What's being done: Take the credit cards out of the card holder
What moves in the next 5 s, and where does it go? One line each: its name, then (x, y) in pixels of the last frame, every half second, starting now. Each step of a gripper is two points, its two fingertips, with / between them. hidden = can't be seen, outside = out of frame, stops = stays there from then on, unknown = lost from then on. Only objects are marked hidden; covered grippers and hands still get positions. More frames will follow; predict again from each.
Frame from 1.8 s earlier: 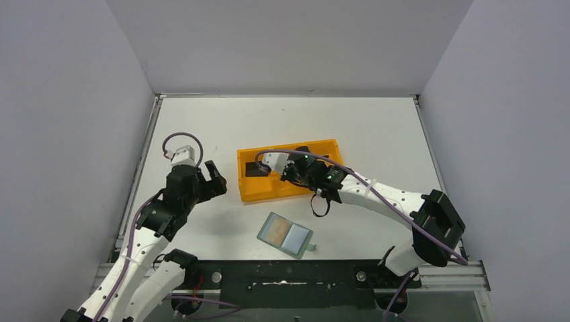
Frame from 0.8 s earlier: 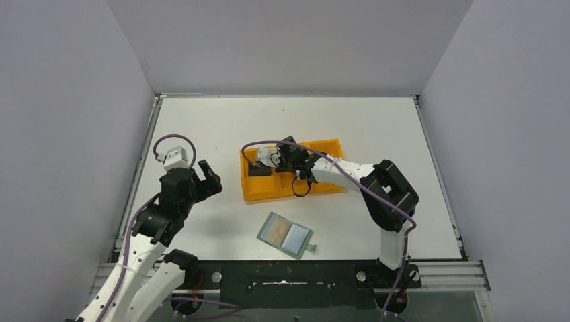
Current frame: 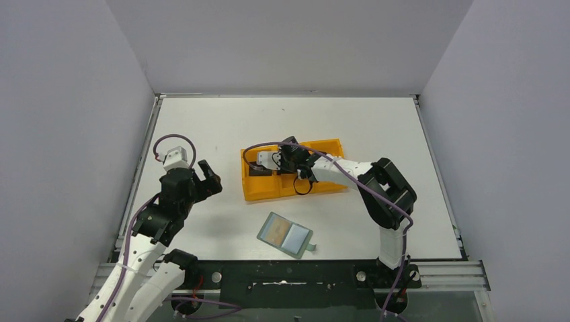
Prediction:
robot's left gripper: (195, 186)/(218, 177) (195, 187)/(218, 178) (195, 187)/(218, 178) (195, 187)/(218, 178) (196, 187)/(219, 178) (196, 187)/(219, 178) (196, 187)/(219, 178) (196, 188)/(219, 179) (197, 188)/(220, 179) (220, 195)/(239, 188) (252, 211)/(266, 208)
robot's right gripper: (291, 160)/(291, 159) (291, 159)/(291, 159) (293, 162)/(293, 158) (293, 159)/(295, 151) (289, 164)/(301, 161) (274, 221)/(286, 222) (273, 225)/(283, 227) (275, 227)/(282, 228) (276, 225)/(278, 225) (278, 228)/(279, 228) (280, 229)/(281, 229)

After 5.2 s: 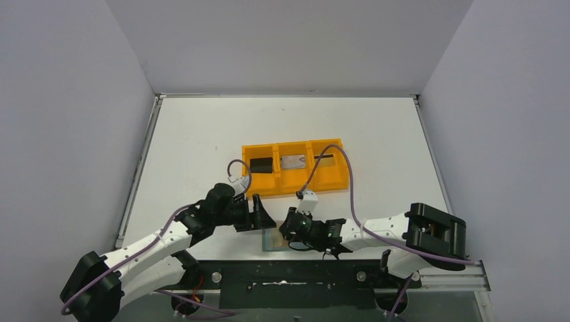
gold credit card: (279, 236) (279, 236) (279, 236) (279, 236) hidden hidden (286, 236) (287, 236) (289, 235) (292, 234) (297, 234)
robot's left gripper: (263, 226)/(276, 224) (268, 228)/(279, 225) (268, 222)/(277, 221) (248, 218)/(259, 214) (245, 218)/(256, 214) (257, 220)/(267, 217) (273, 225)/(283, 223) (276, 228)/(286, 226) (281, 233)/(288, 231) (288, 234)/(292, 234) (291, 234)/(294, 233)
robot's right gripper: (280, 229)/(281, 229) (284, 229)/(285, 229) (283, 228)/(288, 229) (275, 230)/(282, 230) (277, 230)/(279, 230) (283, 230)/(283, 230) (288, 229)/(288, 229) (289, 229)/(289, 229) (289, 228)/(289, 228) (291, 229)/(291, 229) (299, 227)/(302, 228)

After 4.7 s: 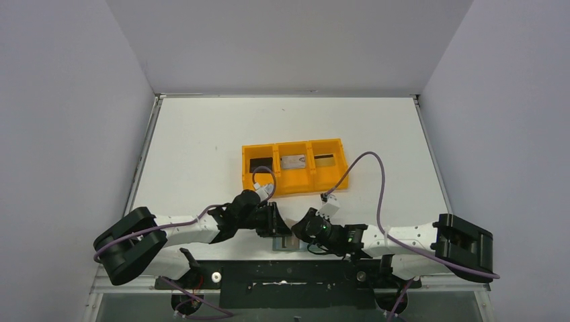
green card holder: (297, 236) (297, 236) (297, 236) (297, 236) (281, 230) (274, 227) stops
gold credit card: (294, 234) (300, 234) (306, 235) (306, 235) (290, 230) (283, 228) (282, 228) (281, 228) (281, 228) (278, 227) (276, 227)
robot's left gripper: (289, 234)/(292, 234) (298, 234)/(301, 233) (301, 232)/(306, 232) (285, 222)/(290, 222) (281, 224)/(288, 224) (276, 230)/(285, 228) (276, 226)/(286, 225) (279, 226)/(282, 226) (277, 227)/(277, 227) (274, 225)/(274, 225) (271, 225)/(271, 225)
robot's right gripper: (292, 228)/(293, 229) (306, 225)/(309, 227) (314, 223)/(321, 227) (314, 235)/(316, 236) (300, 232)/(300, 232) (293, 230)/(293, 230) stops

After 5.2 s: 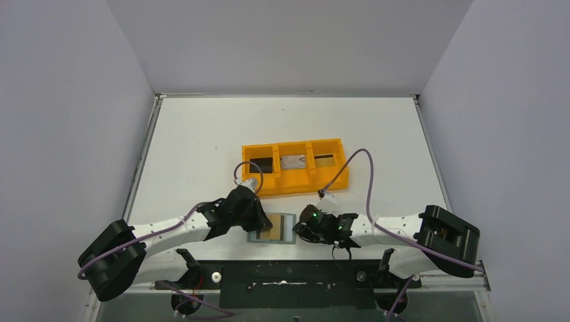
gold credit card: (275, 227) (273, 227) (272, 228) (270, 227) (268, 227) (266, 227) (265, 227) (265, 226) (262, 220) (255, 215) (248, 213)
robot's left gripper: (272, 225)/(272, 225) (271, 226)/(271, 226) (269, 226)/(269, 226) (267, 225)/(267, 225) (268, 227)/(268, 227) (263, 226)/(263, 226) (263, 225)/(263, 225) (266, 224)/(267, 224) (265, 224)/(265, 224) (257, 215)/(257, 215) (248, 213)/(248, 213)
robot's right gripper: (294, 229)/(294, 230) (282, 222)/(285, 223) (280, 226)/(282, 227) (280, 226)/(282, 227) (280, 226)/(282, 227) (284, 225)/(286, 226) (272, 218)/(275, 218) (277, 226)/(279, 227) (277, 225)/(279, 226) (280, 222)/(282, 222) (271, 225)/(274, 225)

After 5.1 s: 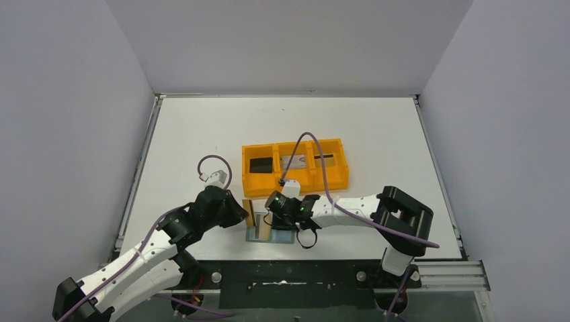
gold credit card: (248, 213) (253, 211) (260, 206) (266, 207) (267, 206) (274, 205) hidden hidden hidden hidden hidden
robot's left gripper: (248, 213)/(248, 213) (253, 211)/(253, 211) (259, 206)/(259, 206) (265, 207)/(265, 207) (265, 207)/(265, 207) (259, 208)/(266, 205) (231, 191)/(248, 188) (212, 184)/(235, 181) stops
robot's right gripper: (273, 225)/(275, 225) (273, 212)/(281, 213) (281, 205)/(293, 208) (272, 205)/(277, 206) (272, 204)/(272, 204) (275, 204)/(275, 204) (300, 195)/(300, 195) (323, 165)/(323, 165) (329, 162)/(329, 162) (322, 168)/(322, 168) (316, 173)/(316, 173)

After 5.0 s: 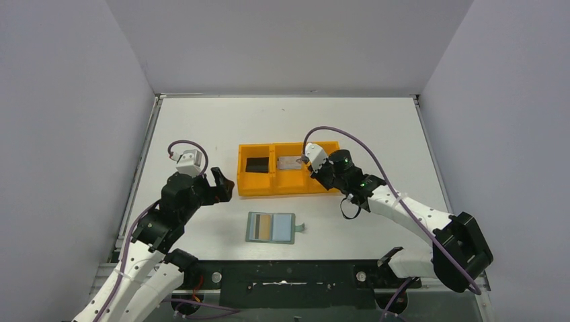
robot's right gripper: (315, 173)/(315, 173) (329, 163)/(329, 163) (323, 162)/(323, 162) (320, 159)/(320, 159) (320, 160)/(320, 158) (320, 165)/(321, 161) (321, 165)/(322, 160) (300, 156)/(308, 147) (278, 198)/(286, 199) (263, 217)/(270, 218) (266, 226)/(270, 226)

